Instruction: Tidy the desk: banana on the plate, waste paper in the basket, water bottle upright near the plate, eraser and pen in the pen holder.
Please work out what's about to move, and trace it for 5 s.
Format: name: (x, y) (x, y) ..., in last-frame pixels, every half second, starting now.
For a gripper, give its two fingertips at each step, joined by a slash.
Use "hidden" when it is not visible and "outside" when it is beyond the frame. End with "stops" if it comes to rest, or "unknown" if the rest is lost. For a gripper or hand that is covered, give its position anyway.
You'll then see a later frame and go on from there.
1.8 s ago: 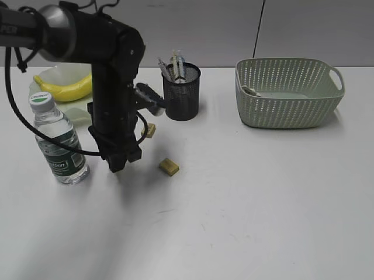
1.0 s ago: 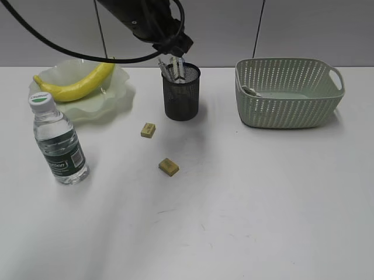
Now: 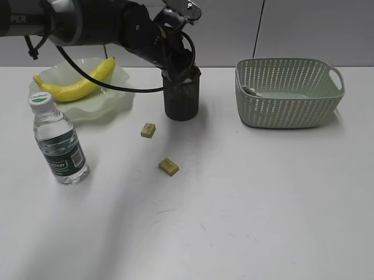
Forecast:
robot's left gripper: (181, 62)/(190, 69) (177, 61)/(189, 71) (167, 17)/(182, 28) outside outside stops
robot's right gripper: outside outside outside outside outside outside outside (349, 86)/outside (199, 95)/(219, 73) (162, 134)/(184, 118) (158, 166)/(179, 151)

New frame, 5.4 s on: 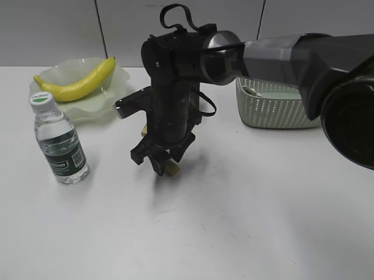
small yellow eraser: (169, 167) (169, 167) (168, 155) (159, 85) hidden hidden hidden hidden hidden hidden hidden
robot's right gripper: (157, 171)/(173, 159) (156, 170)/(173, 158) (163, 168)/(171, 162) (158, 61)/(167, 55) (178, 45)/(188, 42) (177, 64)/(186, 62) (172, 58)/(199, 51) outside (226, 5)/outside (345, 142)/outside outside

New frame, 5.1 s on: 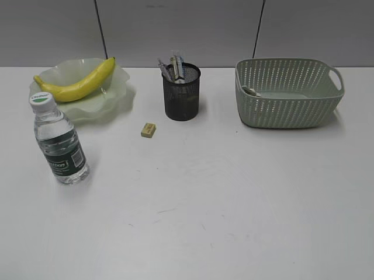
small yellow eraser: (148, 130) (148, 130) (148, 130) (148, 130) (148, 130) (148, 130) (148, 130) (146, 132) (143, 123) (140, 98) (171, 55)
robot's left gripper: outside outside outside/(118, 4) (141, 66)/(163, 73) (139, 109)/(159, 116) (142, 120)/(160, 128) (140, 129)/(155, 134) (144, 129)/(152, 132) (140, 126)/(148, 129) (136, 93)/(145, 95) (167, 51)/(176, 51)

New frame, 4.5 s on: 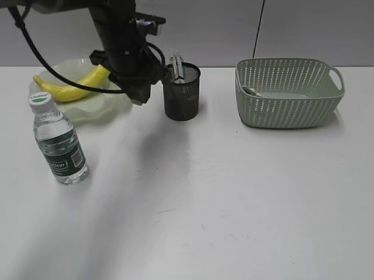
small yellow eraser: (138, 100) (169, 57) (182, 65) (185, 63) hidden hidden hidden hidden hidden hidden hidden
robot's left gripper: (136, 95)/(145, 98) (166, 51)/(175, 52) (179, 61)/(187, 61) (182, 60)/(190, 59) (178, 56)/(191, 56) outside outside outside outside stops

